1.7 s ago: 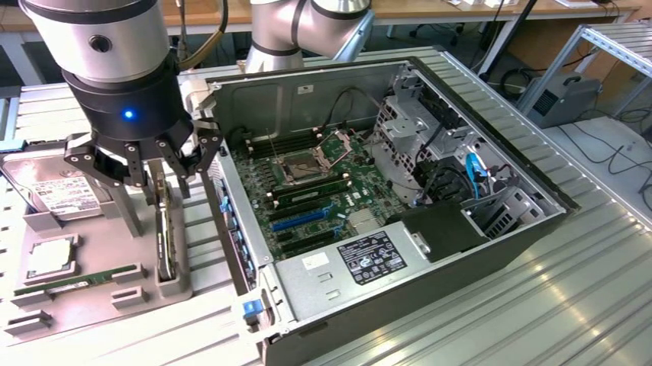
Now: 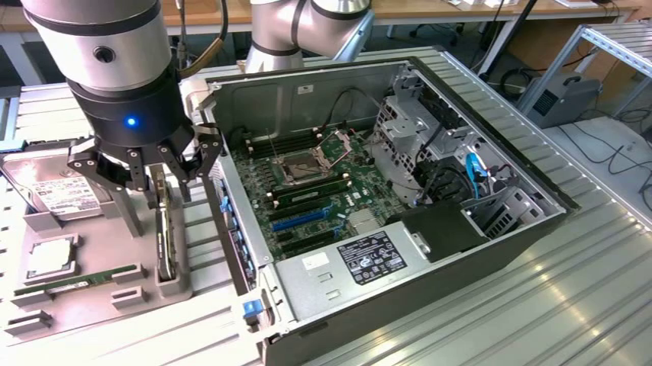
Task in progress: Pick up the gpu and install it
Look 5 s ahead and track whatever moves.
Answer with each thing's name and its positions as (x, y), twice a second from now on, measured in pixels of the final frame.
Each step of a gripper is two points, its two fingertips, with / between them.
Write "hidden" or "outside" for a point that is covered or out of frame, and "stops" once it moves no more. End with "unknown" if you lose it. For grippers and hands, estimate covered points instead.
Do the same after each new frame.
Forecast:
gripper: (186, 197)/(156, 202) (186, 197)/(156, 203) (186, 199)/(157, 205) (187, 200)/(157, 206) (187, 201)/(158, 206) (187, 202)/(158, 208) (188, 207)/(159, 213) stops

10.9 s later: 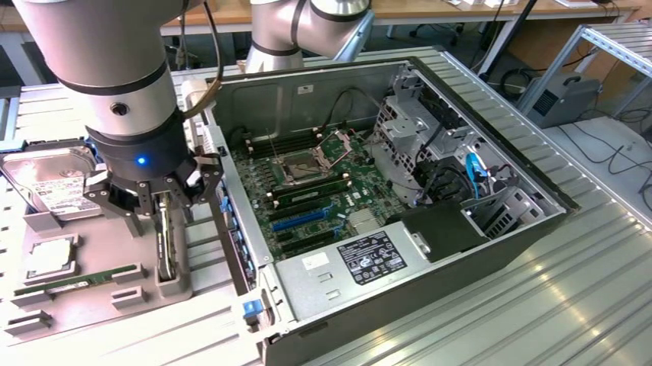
gripper: (189, 218)/(161, 224) (186, 217)/(158, 223) (182, 216)/(155, 222) (181, 216)/(154, 222) (179, 215)/(152, 221) (176, 215)/(150, 220) (175, 216)/(149, 222) (174, 219)/(148, 224) stops

